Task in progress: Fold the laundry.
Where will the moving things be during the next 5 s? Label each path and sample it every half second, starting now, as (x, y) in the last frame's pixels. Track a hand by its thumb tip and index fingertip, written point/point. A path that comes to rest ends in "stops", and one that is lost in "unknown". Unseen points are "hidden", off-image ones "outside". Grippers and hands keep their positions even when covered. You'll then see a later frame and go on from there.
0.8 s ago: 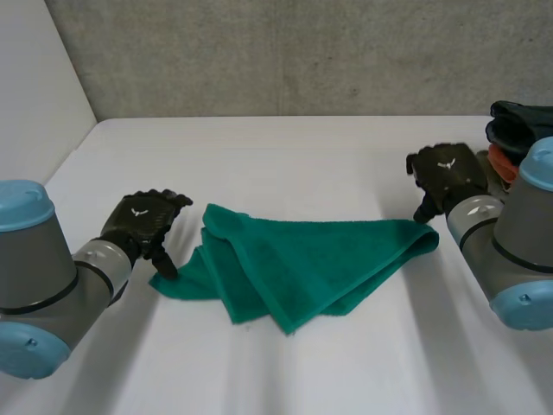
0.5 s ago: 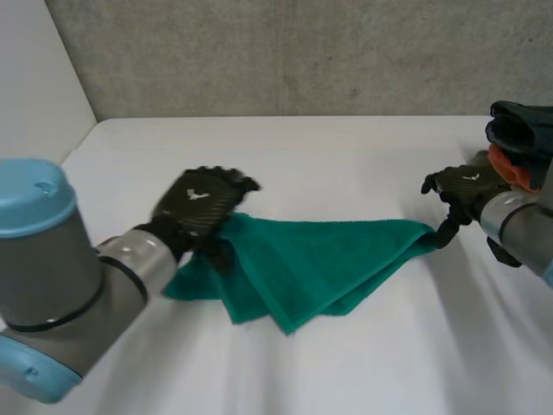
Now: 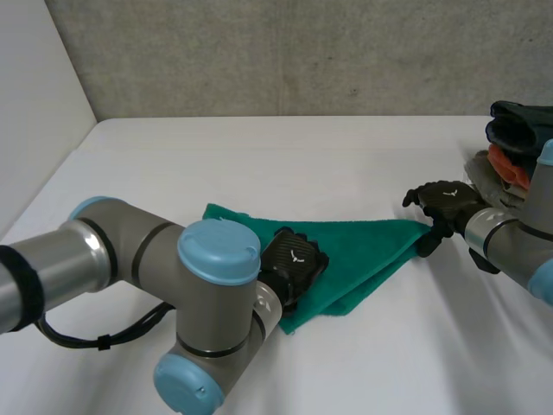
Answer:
green towel: (292, 261) (292, 178) (296, 160) (300, 211) (294, 214) (290, 190) (309, 249) (278, 118) (282, 224) (286, 211) (290, 198)
left robot hand: (289, 311)/(325, 263) (230, 137)/(250, 110) (177, 85)/(186, 72) (150, 166)/(157, 151) (150, 170)/(159, 153) (122, 153)/(130, 136) (111, 216)/(122, 203) (78, 112)/(88, 97) (122, 211)/(130, 198) (85, 180)/(96, 166) (48, 149)/(62, 134)
right robot hand: (422, 252)/(405, 204) (431, 128)/(420, 95) (397, 138)/(381, 104) (369, 240)/(337, 191) (406, 208)/(368, 169) (424, 189)/(401, 167) (451, 233)/(429, 211) (450, 112)/(434, 84) (411, 251)/(390, 228) (448, 206)/(428, 183) (485, 161)/(467, 138)

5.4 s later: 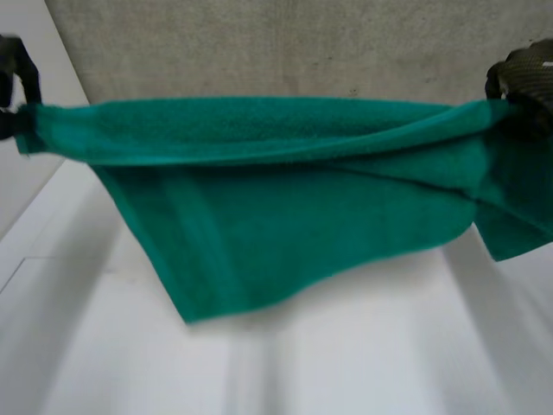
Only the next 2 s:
green towel: (294, 188) (287, 134) (278, 118) (268, 231) (290, 253)
left robot hand: (19, 124)/(35, 109) (49, 113)/(61, 99) (78, 134)/(88, 122) (92, 257)/(106, 245) (73, 264)/(89, 252)
right robot hand: (515, 124)/(498, 102) (471, 105)/(457, 78) (438, 123)/(425, 94) (452, 257)/(431, 236) (475, 260)/(449, 239)

